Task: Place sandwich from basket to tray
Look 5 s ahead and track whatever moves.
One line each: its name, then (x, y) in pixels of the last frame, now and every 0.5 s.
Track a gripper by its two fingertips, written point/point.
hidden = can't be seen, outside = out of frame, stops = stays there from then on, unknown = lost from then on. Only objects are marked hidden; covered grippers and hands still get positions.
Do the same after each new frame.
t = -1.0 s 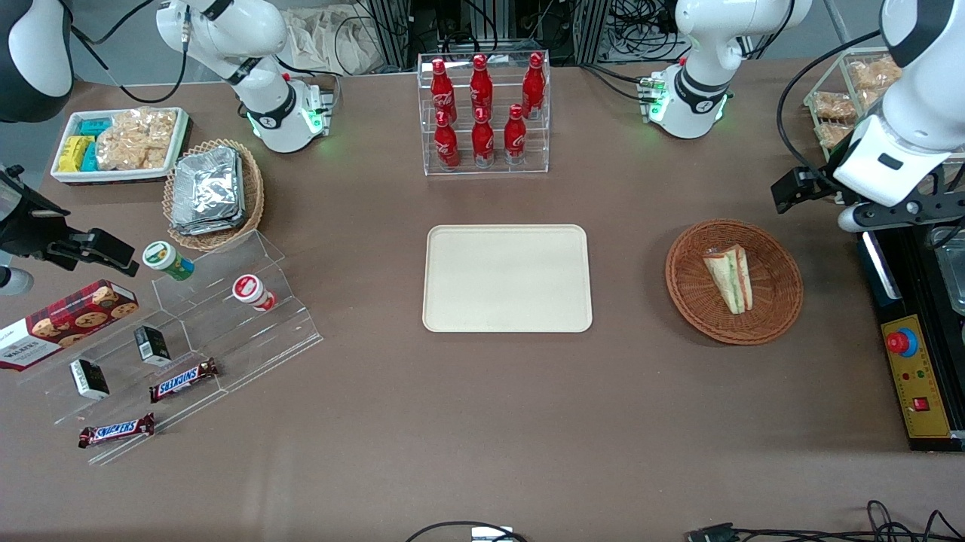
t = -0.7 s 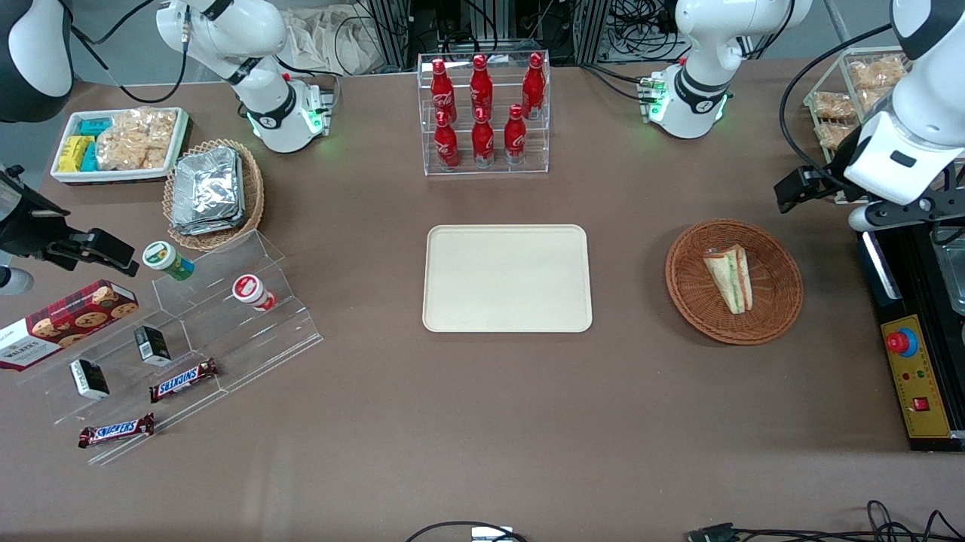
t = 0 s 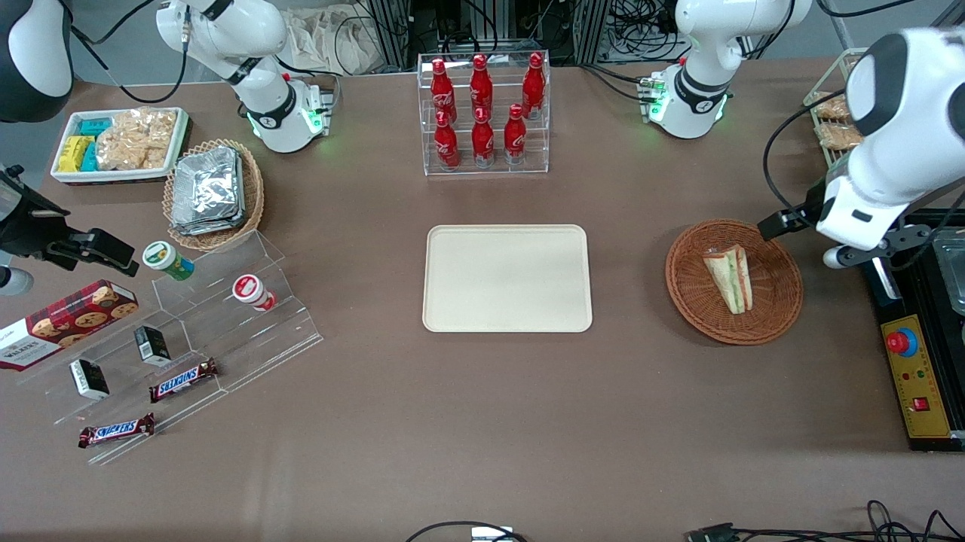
wrapped triangular sandwich: (730, 279) (730, 279) (730, 279) (732, 277) (744, 262) (791, 206) (706, 200) (604, 208) (581, 246) (565, 277) (561, 279)
gripper: (767, 236)/(816, 219) (741, 251)/(777, 230) (720, 271)/(752, 251) (723, 271)/(745, 258) (736, 257)/(746, 251) (792, 186)/(801, 182) (756, 163)/(767, 160) (594, 174)/(603, 171) (568, 222)/(576, 219) (563, 256)/(569, 255) (559, 262)/(567, 261)

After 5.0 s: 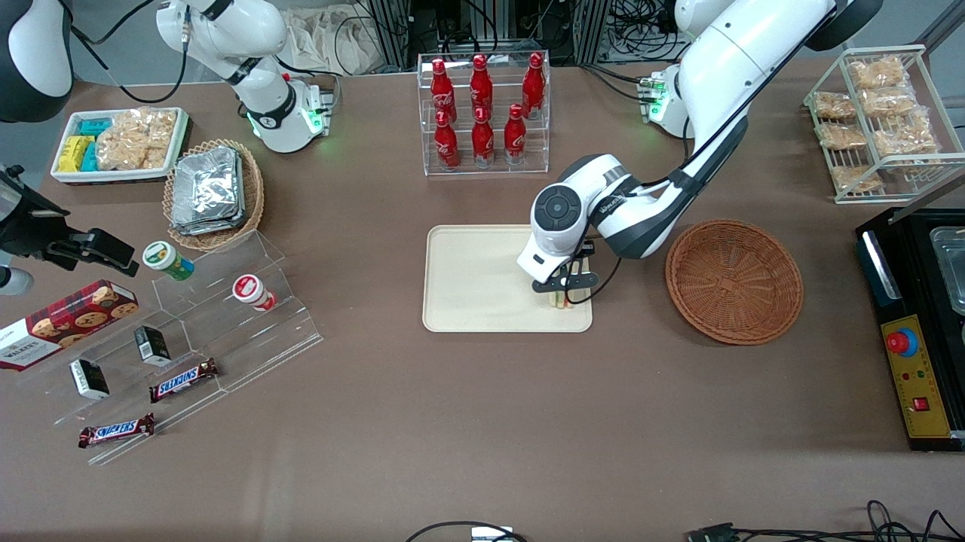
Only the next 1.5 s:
gripper: (559, 262)/(566, 261) (550, 265)/(584, 259) (588, 243)/(636, 231) (738, 225)/(791, 210)

